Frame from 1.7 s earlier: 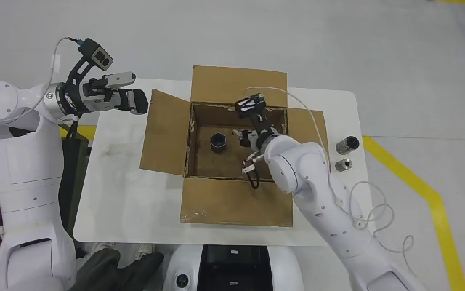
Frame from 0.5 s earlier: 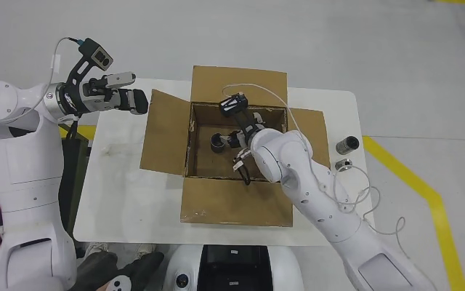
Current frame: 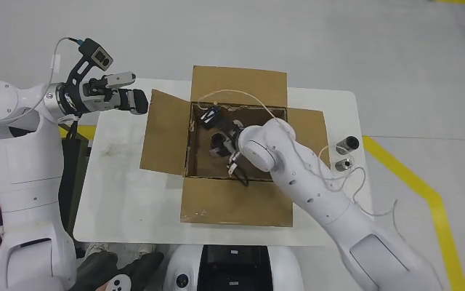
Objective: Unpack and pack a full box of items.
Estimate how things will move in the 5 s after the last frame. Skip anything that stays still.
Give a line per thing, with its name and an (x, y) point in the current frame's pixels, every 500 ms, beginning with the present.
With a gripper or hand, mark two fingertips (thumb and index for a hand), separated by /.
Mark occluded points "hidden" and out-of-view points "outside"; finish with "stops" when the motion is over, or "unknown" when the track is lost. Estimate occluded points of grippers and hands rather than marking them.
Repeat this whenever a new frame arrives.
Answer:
wide dark metal tube: (219, 143) (219, 143) (219, 143) (218, 142) (222, 139) (234, 135) (241, 132) (242, 133) (246, 133) (272, 134) (311, 153)
robot's right gripper: (209, 155)/(238, 125) (207, 160)/(231, 128) (206, 159)/(228, 130) (210, 151)/(220, 137) (213, 146)/(224, 133) (225, 143)/(239, 130) (230, 141)/(245, 129) (230, 142)/(245, 129) (230, 141)/(245, 129) (257, 137)/(275, 125) (296, 153)/(314, 144)

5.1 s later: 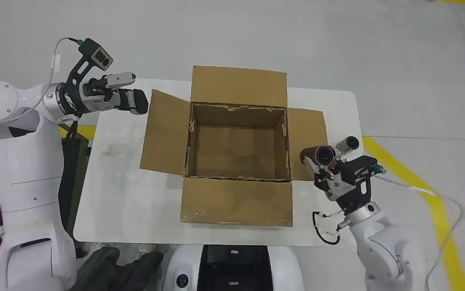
wide dark metal tube: (318, 156) (352, 172) (354, 181) (349, 181) (346, 180) (345, 179) stops
robot's right gripper: (303, 157)/(322, 149) (337, 171)/(357, 166) (341, 177)/(360, 176) (338, 178)/(355, 177) (335, 178)/(352, 178) (335, 174)/(351, 174) (331, 175)/(348, 175) (332, 180)/(373, 182) (339, 185)/(388, 182) (329, 183)/(373, 177) (323, 179)/(362, 176)

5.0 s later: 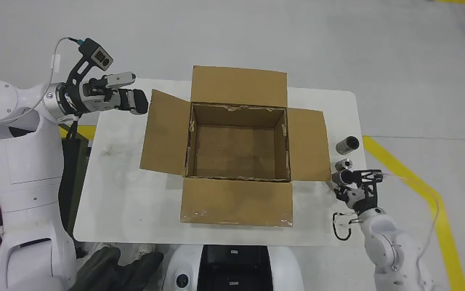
wide dark metal tube: (343, 178) (345, 178) (347, 178) (349, 178) (331, 162) (312, 147) (294, 132) (266, 132) (253, 129) (245, 130) (232, 131)
robot's right gripper: (323, 179)/(362, 176) (323, 179)/(360, 178) (333, 175)/(346, 175) (341, 174)/(356, 173) (354, 159)/(374, 158) (330, 145)/(351, 140) (280, 135)/(298, 125) (253, 136)/(267, 124) (239, 133)/(252, 122) (239, 133)/(252, 122) (228, 136)/(239, 124)

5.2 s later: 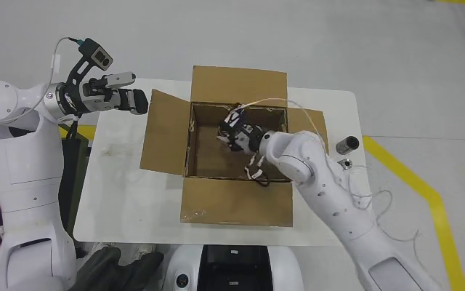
wide dark metal tube: (227, 132) (217, 137) (217, 142) stops
robot's right gripper: (218, 137)/(228, 125) (210, 141)/(218, 130) (209, 147)/(216, 136) (207, 150)/(217, 133) (204, 147)/(221, 122) (209, 151)/(230, 121) (226, 155)/(255, 122) (256, 159)/(293, 131) (263, 160)/(301, 134) (263, 160)/(301, 134) (299, 151)/(340, 135)

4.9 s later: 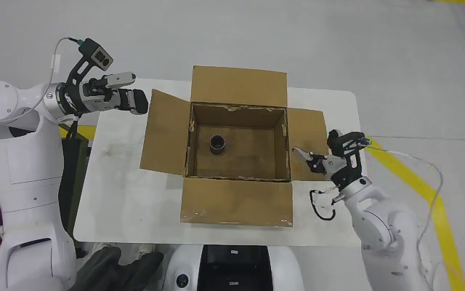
small silver metal cylinder: hidden hidden hidden (344, 165) (344, 165) (344, 165) (344, 165) (347, 164) (355, 160) (361, 150) (350, 139)
robot's right gripper: (291, 150)/(332, 133) (320, 156)/(361, 147) (340, 156)/(379, 158) (334, 160)/(370, 162) (328, 161)/(363, 164) (327, 160)/(360, 164) (331, 160)/(352, 163) (339, 161)/(348, 162) (348, 157)/(357, 158) (360, 144)/(370, 146) (343, 132)/(354, 132)

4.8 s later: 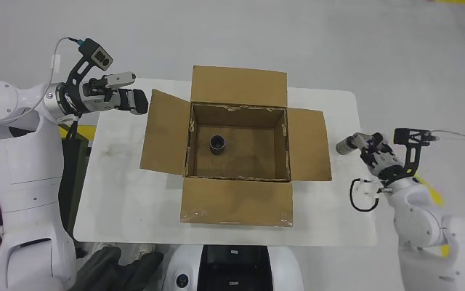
small silver metal cylinder: (362, 140) (332, 137) (303, 133) (297, 136) (285, 137) (258, 136) (240, 136) (235, 139) (236, 141) stops
robot's right gripper: (357, 135)/(367, 136) (328, 126)/(340, 123) (296, 133)/(307, 128) (286, 138)/(297, 132) (282, 139)/(293, 133) (251, 137)/(260, 129) (226, 139)/(234, 131) (226, 141)/(233, 134) (229, 142)/(236, 136) (230, 144)/(239, 136) (227, 143)/(241, 131)

